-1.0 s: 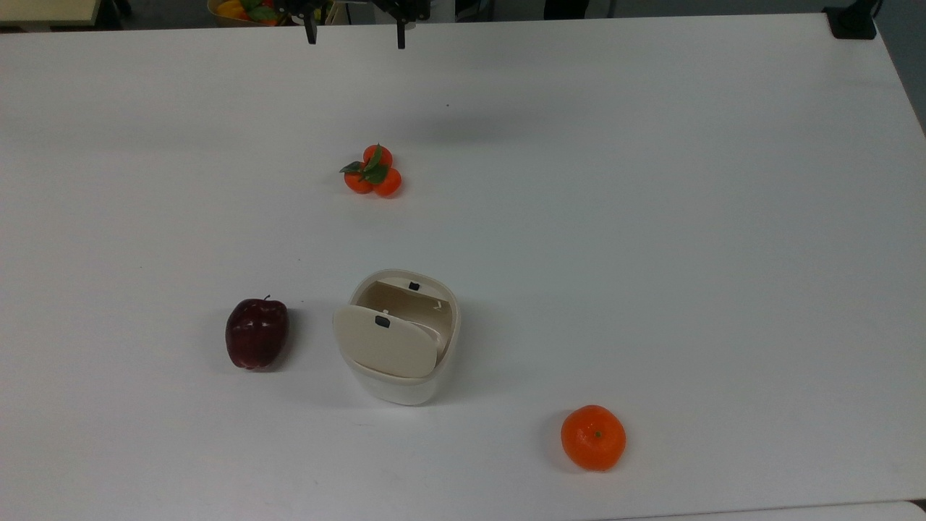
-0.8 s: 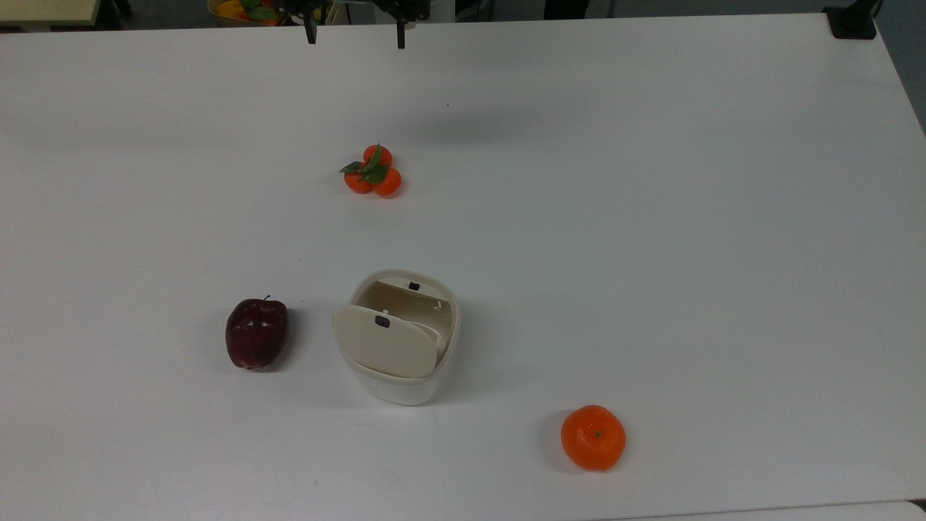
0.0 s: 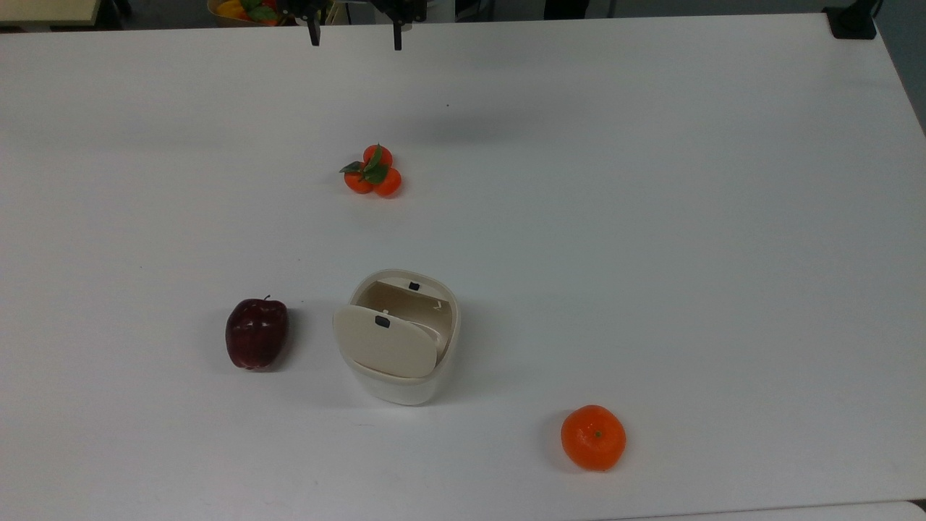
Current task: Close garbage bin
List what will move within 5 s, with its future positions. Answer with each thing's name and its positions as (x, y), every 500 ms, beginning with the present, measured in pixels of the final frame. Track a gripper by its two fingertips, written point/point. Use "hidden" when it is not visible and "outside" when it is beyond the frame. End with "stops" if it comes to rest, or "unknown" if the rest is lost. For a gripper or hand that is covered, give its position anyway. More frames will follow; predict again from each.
white garbage bin lid: (385, 342) (385, 342) (385, 342) (385, 342) (385, 342) (385, 342) (386, 340) (394, 327) stops
black robot gripper: (315, 43)/(398, 48) (342, 55)/(372, 56) (352, 68)/(361, 69) (348, 179)/(357, 180) (348, 269)/(357, 269) (351, 324)/(361, 324) (359, 331)/(368, 331) (381, 305)/(389, 307) (408, 295)/(416, 297) (407, 298)/(414, 300) (405, 290)/(412, 291)

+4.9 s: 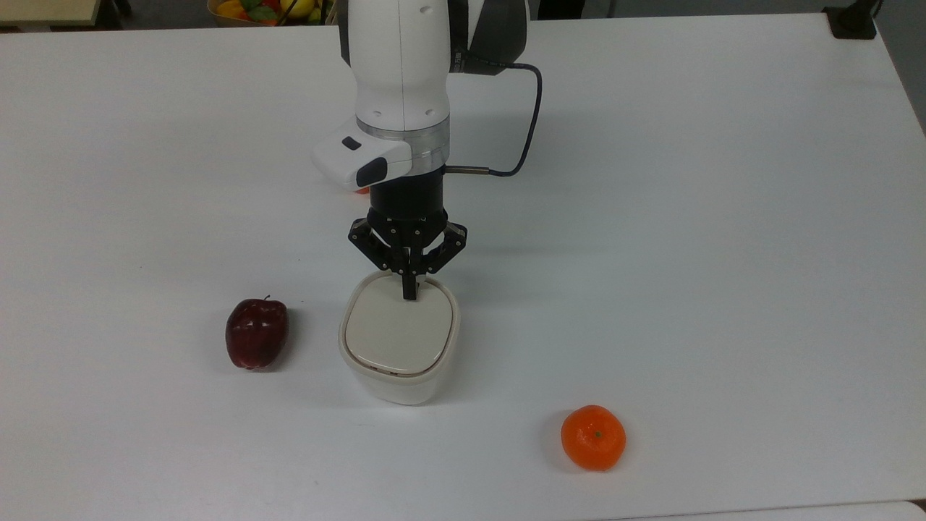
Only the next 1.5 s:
black robot gripper: (407, 298)/(414, 300) (396, 244)/(403, 246) (379, 81)/(386, 81) (340, 30)/(374, 33)

